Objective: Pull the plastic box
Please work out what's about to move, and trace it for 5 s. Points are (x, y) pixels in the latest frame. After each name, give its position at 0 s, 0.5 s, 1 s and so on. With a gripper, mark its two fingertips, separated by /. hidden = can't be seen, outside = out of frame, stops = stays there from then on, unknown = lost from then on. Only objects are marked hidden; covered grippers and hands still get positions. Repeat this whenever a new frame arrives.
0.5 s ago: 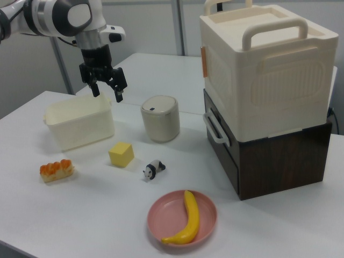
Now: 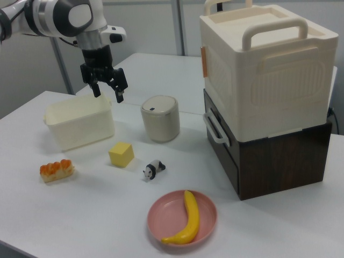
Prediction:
gripper: (120, 102)/(99, 97) (120, 102)/(99, 97) (120, 102)/(99, 97) (120, 102)/(99, 97) (120, 102)/(99, 97) (120, 102)/(99, 97) (116, 104)/(96, 100) (100, 100)/(77, 98) (81, 97)/(58, 101) (85, 111)/(64, 118) (88, 118)/(66, 127)

